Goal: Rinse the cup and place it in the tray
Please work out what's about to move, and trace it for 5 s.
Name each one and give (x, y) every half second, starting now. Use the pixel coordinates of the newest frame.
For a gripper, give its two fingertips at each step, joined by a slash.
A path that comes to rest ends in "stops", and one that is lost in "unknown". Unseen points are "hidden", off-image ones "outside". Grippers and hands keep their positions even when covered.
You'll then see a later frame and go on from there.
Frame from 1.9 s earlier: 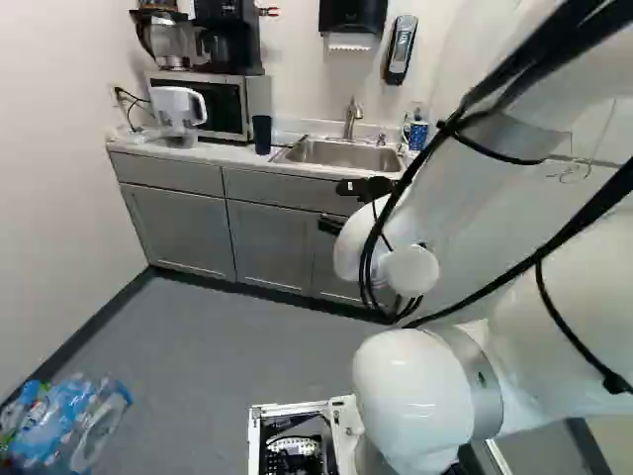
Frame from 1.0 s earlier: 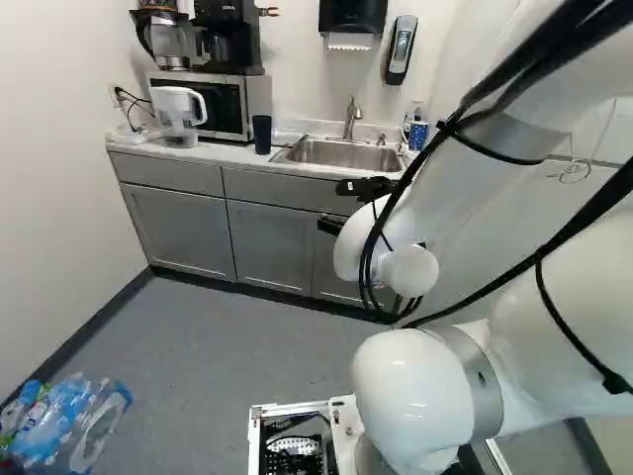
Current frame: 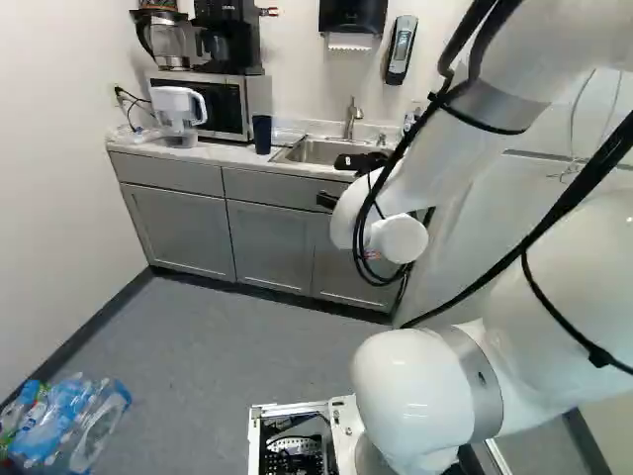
black two-finger gripper: (321, 196)/(377, 204) (323, 184)/(377, 192) (324, 173)/(378, 180) (325, 162)/(378, 169) (326, 154)/(379, 160) (327, 146)/(380, 152) (327, 141)/(380, 146) (327, 134)/(380, 140) (327, 126)/(380, 132) (328, 119)/(381, 125) (331, 112)/(383, 117)

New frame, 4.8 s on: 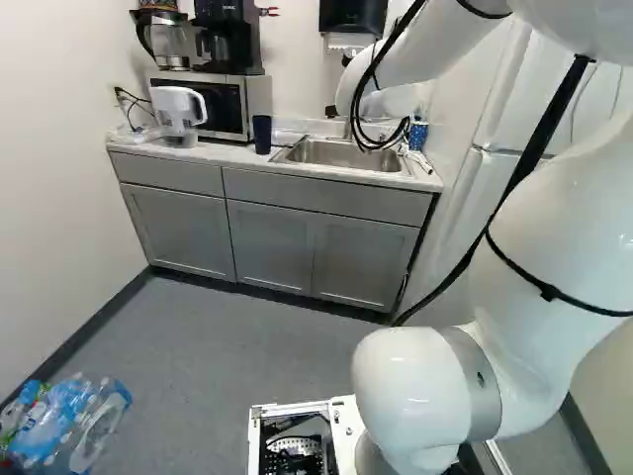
dark blue cup: (262, 135) (262, 135) (262, 135) (262, 135) (262, 135) (262, 136) (261, 138) (259, 140) (258, 142) (256, 145) (255, 148)
metal faucet handle: hidden hidden (352, 103) (352, 103) (352, 103) (353, 104) (354, 104) (356, 105) (359, 106) (362, 107) (365, 108)
black two-finger gripper: (329, 115)/(382, 121) (333, 107)/(385, 112) (337, 99)/(388, 104) (339, 94)/(390, 99) stops

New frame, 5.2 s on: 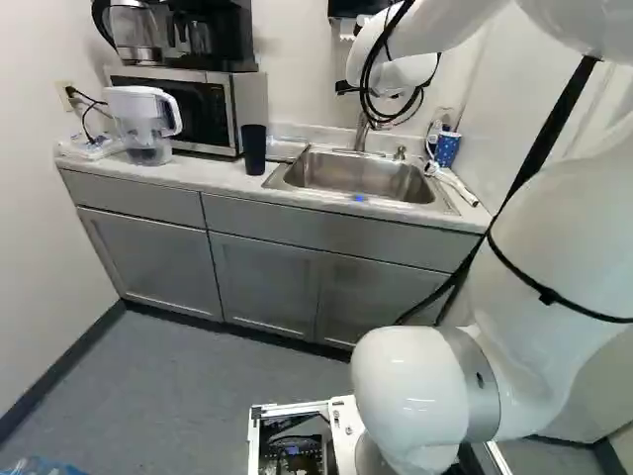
black two-finger gripper: (339, 93)/(390, 98) (339, 93)/(390, 98) (339, 93)/(389, 98) (337, 97)/(387, 101) (335, 103)/(382, 107) (333, 106)/(377, 110) (332, 107)/(374, 110) (331, 106)/(372, 109) (332, 106)/(371, 108) (332, 103)/(371, 105) (333, 96)/(372, 98)

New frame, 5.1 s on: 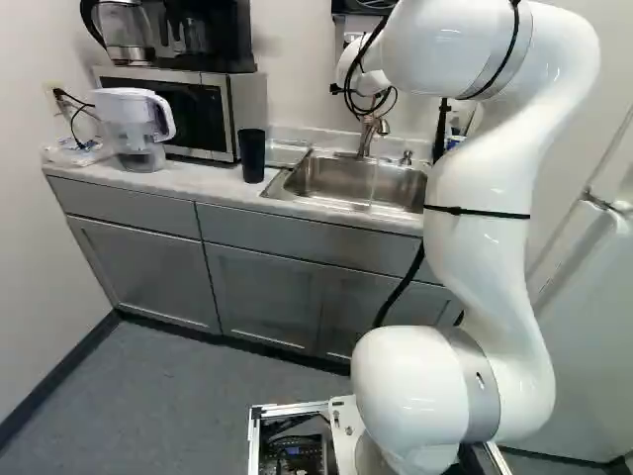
black two-finger gripper: (333, 94)/(372, 97) (327, 94)/(367, 97) (321, 95)/(362, 98) (318, 103)/(361, 106) (317, 113)/(361, 116) (320, 125)/(364, 128) (332, 139)/(377, 142) (347, 151)/(393, 153) (360, 154)/(406, 157) (360, 154)/(406, 157) (355, 153)/(401, 156)

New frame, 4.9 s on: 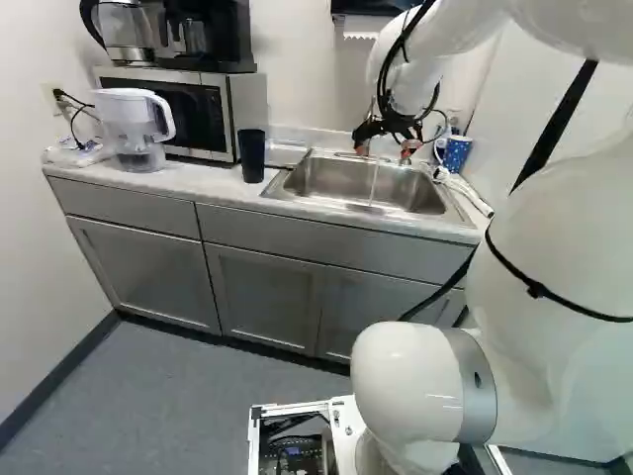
black two-finger gripper: (358, 153)/(404, 156) (343, 153)/(389, 155) (328, 154)/(374, 154) (312, 155)/(358, 154) (295, 155)/(342, 154) (278, 156)/(325, 153) (262, 157)/(310, 151) (253, 157)/(301, 151) (244, 158)/(291, 151) (237, 158)/(285, 151) (235, 157)/(283, 152)

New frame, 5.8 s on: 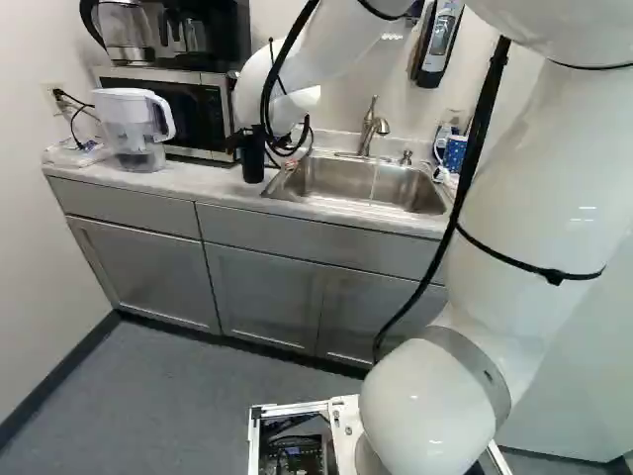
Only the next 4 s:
dark blue cup: (252, 155) (252, 155) (252, 155) (252, 155) (252, 155) (250, 156) (252, 149) (257, 137) (261, 126)
black two-finger gripper: (231, 155)/(280, 154) (228, 158)/(277, 157) (226, 161)/(276, 162) (225, 163)/(274, 166) (227, 164)/(272, 167) (234, 163)/(265, 165) (240, 155)/(264, 157) (245, 143)/(269, 145) (249, 131)/(274, 134)

